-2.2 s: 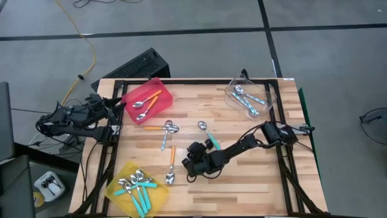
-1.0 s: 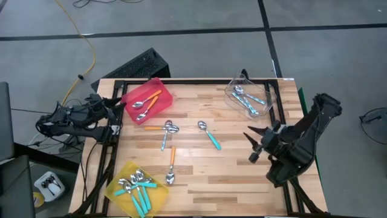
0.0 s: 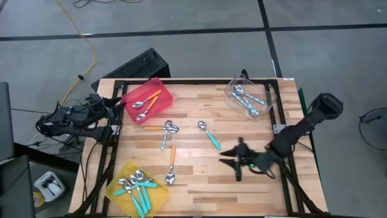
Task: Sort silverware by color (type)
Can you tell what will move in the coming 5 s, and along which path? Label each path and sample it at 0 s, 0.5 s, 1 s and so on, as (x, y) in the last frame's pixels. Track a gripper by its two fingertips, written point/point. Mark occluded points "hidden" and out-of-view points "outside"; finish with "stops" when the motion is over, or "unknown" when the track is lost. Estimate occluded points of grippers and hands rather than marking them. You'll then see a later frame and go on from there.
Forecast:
robot's right gripper: (218, 159)/(219, 154) (209, 149)/(209, 143) (213, 142)/(215, 137) (207, 138)/(212, 129) (208, 135)/(214, 125) (207, 135)/(212, 126) (208, 134)/(213, 125) (204, 136)/(210, 128) (207, 137)/(212, 132) (210, 135)/(211, 134) (211, 133)/(211, 132)

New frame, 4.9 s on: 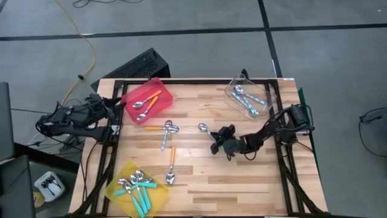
teal-handled spoon: (212, 137) (212, 137) (211, 136) (209, 136) (208, 135) (196, 135) (179, 140) (157, 167) (136, 191) (132, 199) (133, 193)
robot's right gripper: (210, 133)/(211, 133) (214, 139)/(217, 135) (216, 145)/(222, 138) (220, 142)/(222, 140) (214, 143)/(216, 141) (202, 137)/(204, 135) (188, 146)/(189, 142) (168, 171)/(168, 167) (147, 193)/(146, 189) stops

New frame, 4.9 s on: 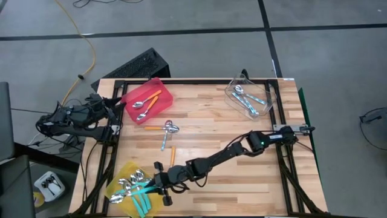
teal-handled spoon: (133, 194) (134, 192) (136, 189) (137, 194) (138, 200) stops
robot's right gripper: (145, 192)/(144, 188) (146, 192)/(146, 188) (146, 189)/(146, 185) (146, 191)/(146, 184) (140, 187)/(139, 178) (164, 165)/(160, 158) (171, 170)/(166, 165) (172, 167)/(166, 162) (172, 168)/(166, 163) (174, 170)/(168, 166) (174, 162)/(171, 159)

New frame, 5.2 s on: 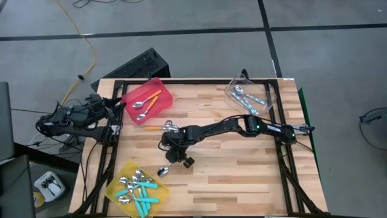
orange-handled spoon: (172, 162) (169, 160) (164, 157) (160, 143) (157, 126) (153, 110) (157, 103) (161, 97) (165, 95) (167, 100) (162, 101)
robot's right gripper: (175, 160)/(173, 159) (170, 158)/(170, 156) (164, 156)/(164, 154) (158, 153)/(158, 150) (152, 132)/(152, 129) (154, 110)/(155, 108) (159, 102)/(160, 100) (165, 90)/(166, 87) (167, 97)/(167, 95) (168, 100)/(168, 98) (168, 102)/(168, 96)

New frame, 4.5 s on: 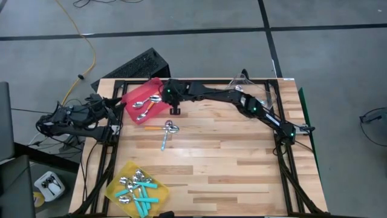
orange-handled spoon: (167, 100) (162, 101) (157, 101) stops
robot's right gripper: (168, 100)/(168, 98) (168, 102)/(168, 96) (163, 107)/(163, 99) (160, 125)/(161, 116) (167, 127)/(167, 119) (170, 131)/(170, 123) (173, 133)/(173, 125) (174, 131)/(174, 128) (173, 131)/(173, 130) (173, 132)/(173, 131) (163, 123)/(164, 122)

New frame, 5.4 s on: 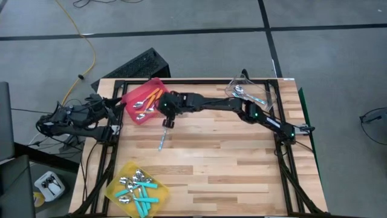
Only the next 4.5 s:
orange-handled spoon: (156, 112) (153, 95) (152, 92) (154, 83) (149, 89) (150, 85) (152, 88) (152, 90) (153, 95) (153, 99)
robot's right gripper: (164, 111)/(165, 110) (162, 96)/(162, 95) (159, 94)/(159, 93) (162, 89)/(163, 88) (158, 95)/(159, 95) (160, 94)/(161, 94) stops

